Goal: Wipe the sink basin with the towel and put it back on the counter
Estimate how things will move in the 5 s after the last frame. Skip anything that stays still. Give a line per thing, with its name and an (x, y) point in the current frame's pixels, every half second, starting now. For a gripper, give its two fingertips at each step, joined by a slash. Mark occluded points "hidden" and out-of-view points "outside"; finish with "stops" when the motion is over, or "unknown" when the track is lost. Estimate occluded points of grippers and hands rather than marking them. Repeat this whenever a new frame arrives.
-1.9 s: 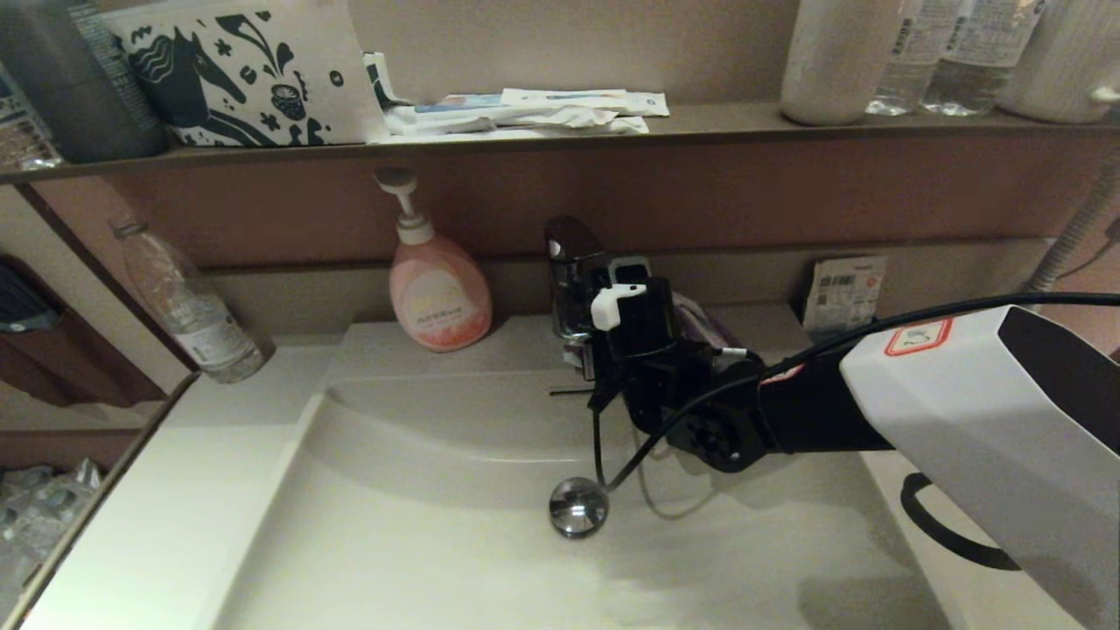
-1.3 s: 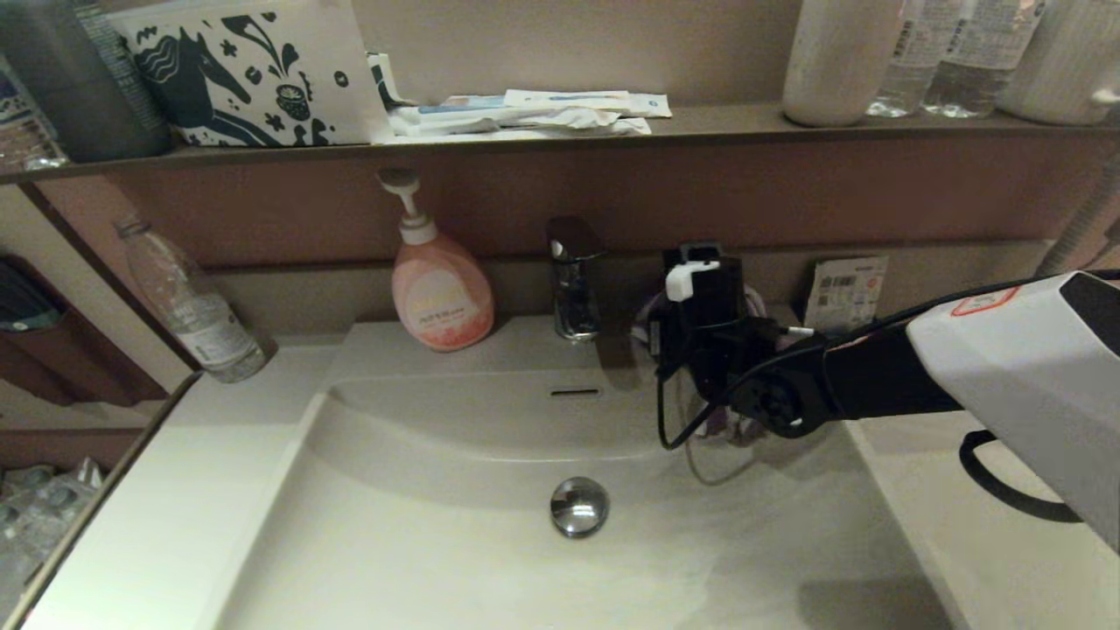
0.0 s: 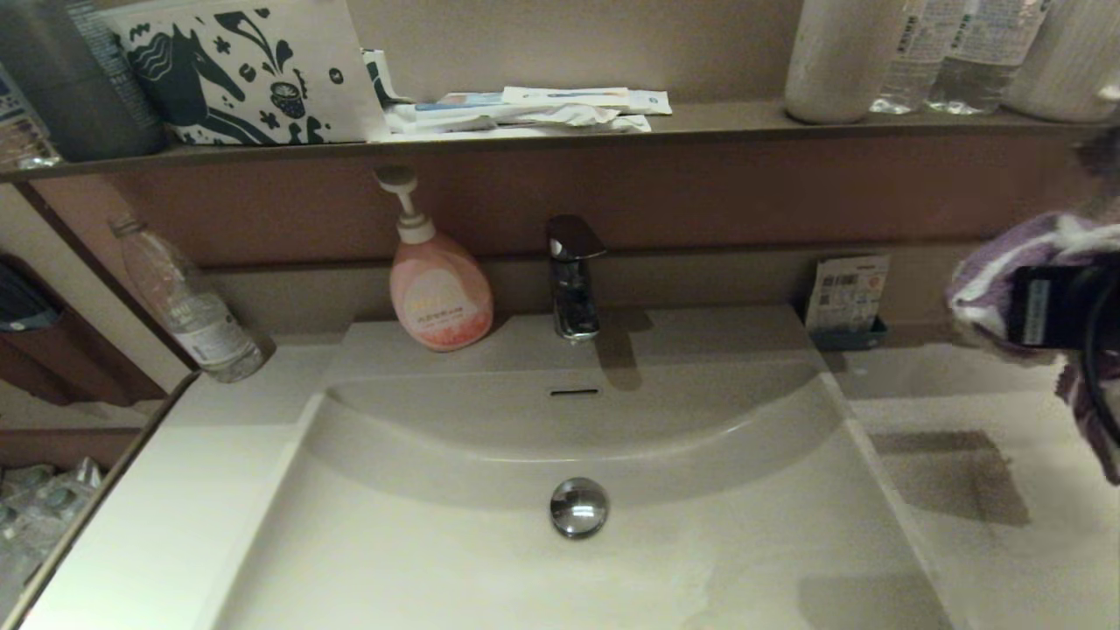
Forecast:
purple and white striped towel: (1047, 315) (1062, 454) (1034, 543) (1016, 560) (1002, 557) (969, 536) (933, 491) (905, 424) (924, 456) (946, 495) (965, 526)
robot's right gripper: (1007, 287)/(1015, 287) outside (1090, 619)/(1096, 615) outside outside (890, 589)/(893, 586) (847, 487)/(851, 487) (820, 415)/(823, 415) (825, 451)/(829, 451) (854, 625)/(858, 624) outside

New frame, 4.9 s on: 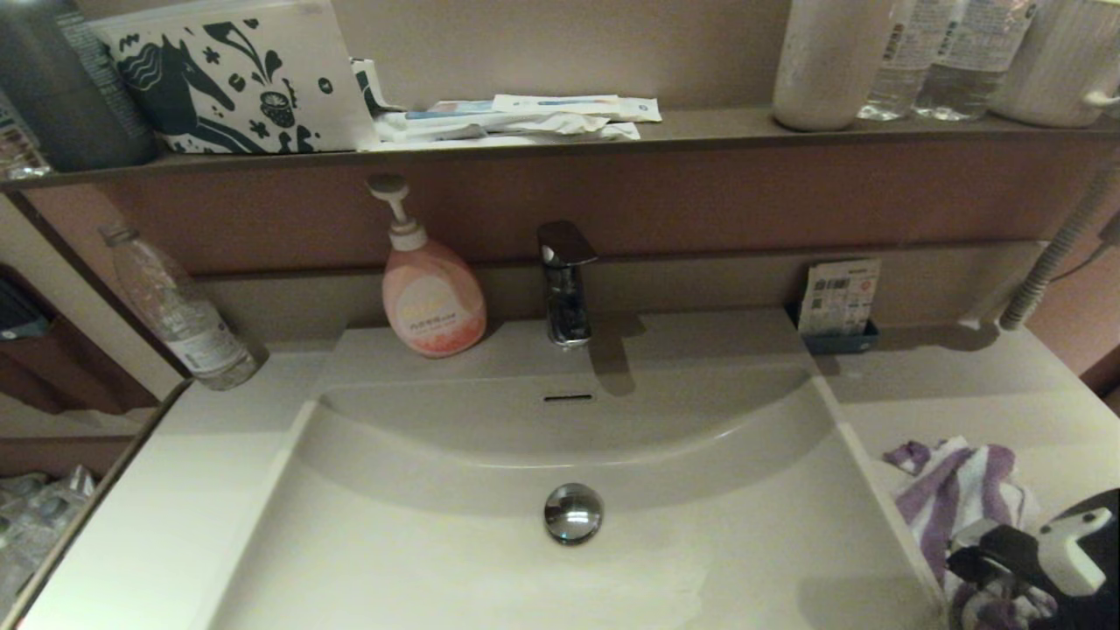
purple and white striped towel: (963, 523) (973, 533) (983, 542) (978, 544) (983, 544) (989, 545) (991, 547) (986, 545) (972, 520) (954, 483) (939, 446)
robot's right gripper: outside outside outside outside outside outside outside outside outside (947, 565)/(952, 565) (893, 468)/(898, 469)

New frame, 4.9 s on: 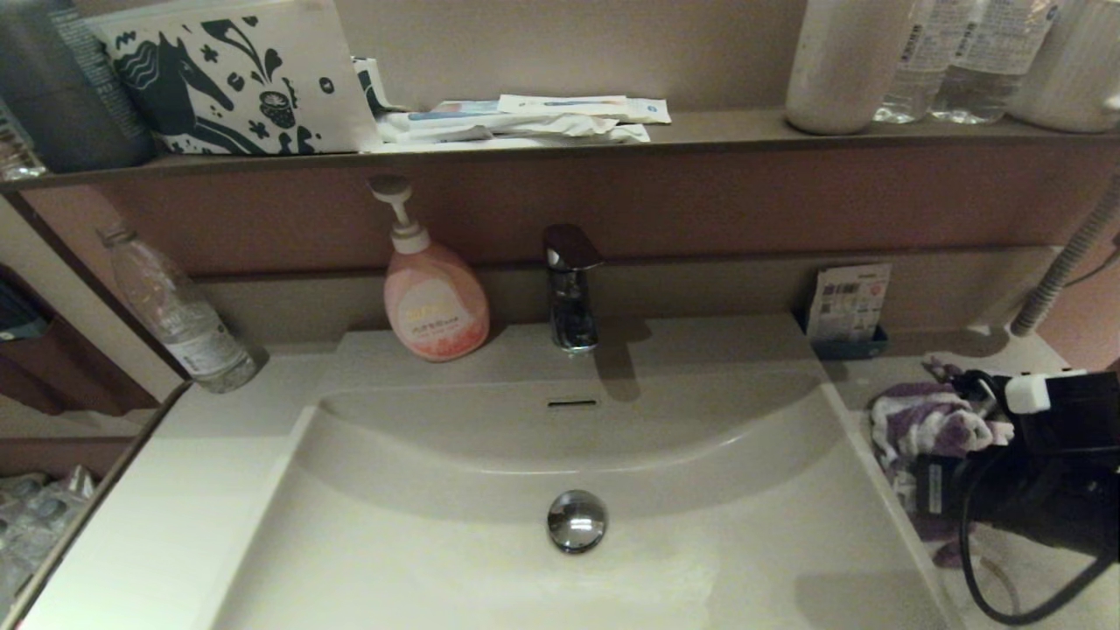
purple and white striped towel: (938, 452) (954, 415) (1039, 418) (1045, 448) (1050, 475) (1057, 498) (1062, 520) stops
robot's right gripper: (897, 479)/(902, 480) (939, 434)/(944, 435) (1027, 478)/(1033, 479) (1010, 514)/(1016, 514) outside outside outside outside outside (1073, 381)/(1074, 381) outside

